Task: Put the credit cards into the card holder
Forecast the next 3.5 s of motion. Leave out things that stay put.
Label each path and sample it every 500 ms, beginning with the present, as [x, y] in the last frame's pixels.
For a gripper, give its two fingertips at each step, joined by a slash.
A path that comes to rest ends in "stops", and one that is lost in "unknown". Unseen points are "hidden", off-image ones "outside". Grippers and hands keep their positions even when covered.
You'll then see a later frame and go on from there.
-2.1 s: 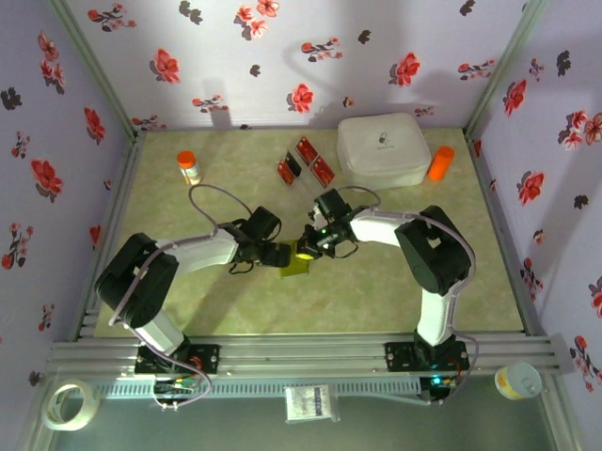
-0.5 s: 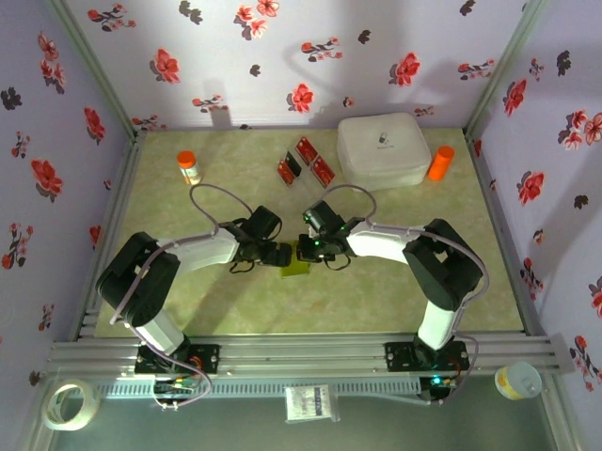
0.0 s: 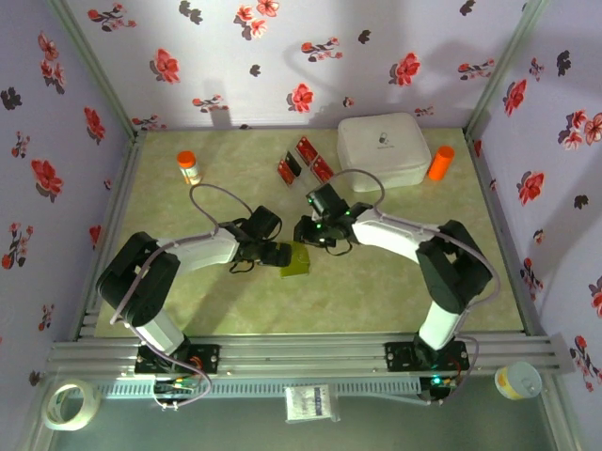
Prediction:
robot's left gripper: [253, 255]/[284, 258] [252, 245]/[283, 247] [225, 206]/[260, 206] [161, 221]/[197, 212] [153, 222]/[187, 215] [159, 213]/[192, 207] [161, 209]/[194, 206] [162, 209]/[195, 206]
robot's right gripper: [298, 238]/[305, 239] [332, 222]/[347, 227] [362, 232]/[390, 241] [400, 224]/[434, 236] [417, 206]/[450, 217] [410, 208]/[442, 216] [409, 203]/[440, 210] [407, 204]/[439, 210]

